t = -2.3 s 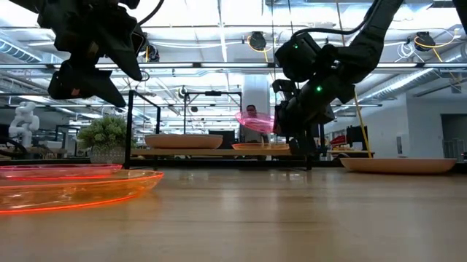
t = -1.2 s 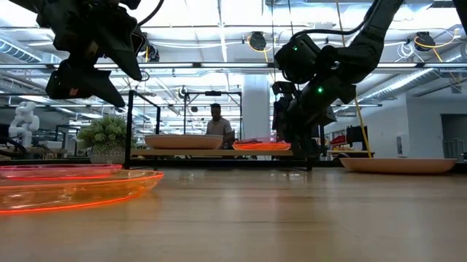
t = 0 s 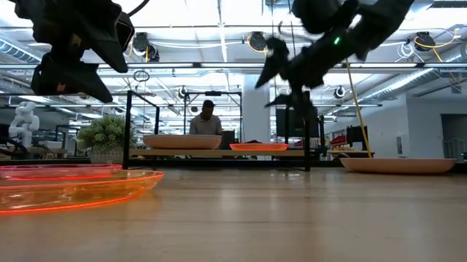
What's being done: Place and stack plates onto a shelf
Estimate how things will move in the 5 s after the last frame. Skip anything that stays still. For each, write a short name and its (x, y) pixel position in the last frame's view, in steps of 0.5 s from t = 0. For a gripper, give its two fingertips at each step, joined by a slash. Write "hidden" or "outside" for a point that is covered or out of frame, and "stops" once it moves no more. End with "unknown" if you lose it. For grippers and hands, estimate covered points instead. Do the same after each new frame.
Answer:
robot's left gripper: (110, 100)/(124, 71) (105, 104)/(115, 78) (97, 104)/(107, 76) (108, 103)/(123, 75) (108, 102)/(128, 75) outside outside outside outside outside outside
robot's right gripper: (259, 89)/(265, 106) (285, 56)/(301, 78) (328, 64)/(347, 86) (379, 81)/(390, 94) (398, 120)/(389, 120) (387, 118)/(377, 120) (396, 123)/(382, 129) (404, 121)/(392, 131) (399, 115)/(389, 127) (385, 108)/(382, 123) (365, 91)/(369, 112)

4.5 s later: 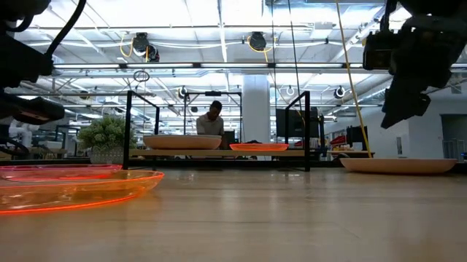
beige plate: hidden hidden (51, 11) (144, 15) (218, 25) (220, 63) (220, 96) (214, 104) (208, 112) (201, 119) (189, 119)
robot's left gripper: outside outside (90, 33)/(90, 33) (164, 26)/(165, 26) (179, 36)/(179, 35) (185, 87)/(186, 87) (191, 108)/(192, 108) (184, 112)/(184, 112) (186, 116)/(189, 115) (167, 109)/(169, 108) (152, 110)/(155, 108)
robot's right gripper: (385, 108)/(382, 123) (365, 91)/(369, 112) (362, 89)/(370, 112) (361, 85)/(366, 108) (361, 86)/(362, 107) (365, 87)/(362, 103) (379, 84)/(376, 101) stops

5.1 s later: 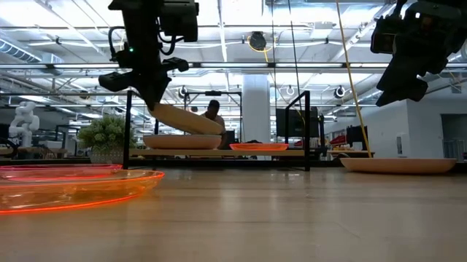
beige plate: (187, 119) (184, 122) (183, 134) stops
robot's left gripper: (152, 109)/(155, 108) (150, 112)/(153, 111) (146, 115)/(157, 112) (148, 106)/(166, 100) (172, 85)/(189, 77) (159, 55)/(168, 31) (107, 55)/(106, 31) (66, 40)/(51, 8) outside outside outside/(6, 143)
robot's right gripper: (379, 85)/(377, 101) (379, 85)/(377, 101) (378, 84)/(376, 100) (377, 82)/(374, 99) (364, 66)/(368, 90) (320, 47)/(331, 76) (286, 28)/(301, 60) (222, 31)/(243, 66) (194, 77)/(221, 115) (185, 94)/(213, 133) (181, 79)/(208, 122)

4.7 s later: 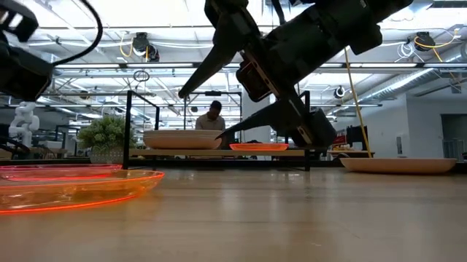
translucent orange plate: (62, 190) (62, 190) (62, 190) (63, 190) (71, 178) (92, 116) (157, 79) (181, 81) (183, 86) (182, 84) (184, 88)
robot's left gripper: outside outside/(11, 144) outside/(17, 142) outside/(16, 160) (15, 177)/(16, 176) (50, 143)/(50, 143) (130, 88)/(130, 88) (144, 94)/(144, 94) (138, 101)/(138, 101) stops
robot's right gripper: (185, 92)/(213, 132) (180, 78)/(207, 121) (180, 79)/(207, 122) (181, 80)/(208, 122) (181, 76)/(208, 119) (219, 39)/(241, 73) (243, 37)/(262, 63) (254, 51)/(268, 69) (261, 59)/(276, 76) (247, 67)/(261, 85) (250, 78)/(257, 87)

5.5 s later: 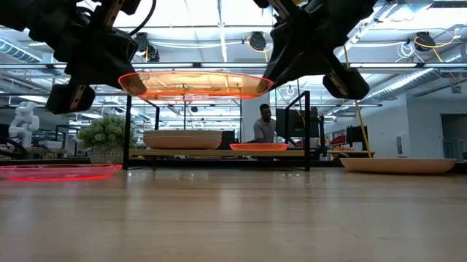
translucent orange plate: (196, 85) (201, 41) (207, 45) (239, 63) (258, 78) (258, 89) (260, 97) (260, 103) (258, 110) (256, 125) (253, 139)
robot's left gripper: (144, 91)/(144, 91) (143, 76)/(159, 32) (138, 48)/(145, 4) (138, 38)/outside (141, 46)/(149, 10) (142, 48)/(151, 12) (146, 44)/(153, 8) (146, 44)/(153, 8) (145, 45)/(153, 10) stops
robot's right gripper: (260, 90)/(260, 90) (270, 72)/(270, 72) (265, 63)/(265, 63) (271, 80)/(271, 80) (271, 95)/(271, 95) (262, 98)/(262, 98) (268, 110)/(268, 110) (270, 116)/(270, 116) (270, 122)/(270, 122) (272, 128)/(272, 128) (271, 125)/(273, 131)

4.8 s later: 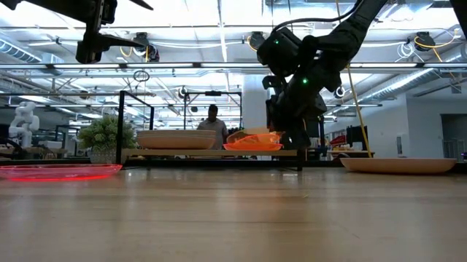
translucent pink plate: (252, 146) (252, 146) (251, 146) (251, 146) (251, 146) (251, 146) (253, 146) (254, 146) (257, 146) (263, 146) (263, 146)
beige plate: (176, 137) (175, 137) (174, 137) (174, 137) (174, 137) (174, 137) (176, 136) (177, 136) (180, 136) (186, 136) (187, 136)
translucent orange plate: (253, 137) (252, 142) (251, 146) (251, 146) (251, 146) (251, 146) (253, 146) (254, 146) (257, 146) (263, 146) (263, 146)
black-framed wooden shelf: (211, 143) (210, 143) (209, 143) (209, 143) (209, 143) (209, 143) (211, 143) (212, 143) (216, 143) (223, 143) (223, 143)
robot's left gripper: (145, 45)/(153, 9) (144, 48)/(152, 12) (138, 56)/(149, 21) (131, 70)/(144, 39) (113, 94)/(132, 71) (106, 100)/(124, 83) (91, 110)/(111, 97) (102, 107)/(112, 102) (118, 101)/(125, 97) (134, 106)/(141, 103) (135, 97)/(142, 93)
robot's right gripper: (272, 127)/(273, 130) (268, 120)/(270, 129) (278, 118)/(281, 129) (295, 82)/(300, 94) (296, 83)/(298, 88) (294, 99)/(294, 99) (296, 97)/(296, 97) (296, 93)/(296, 93) (296, 87)/(296, 87) (293, 83)/(293, 83) (282, 60)/(282, 60)

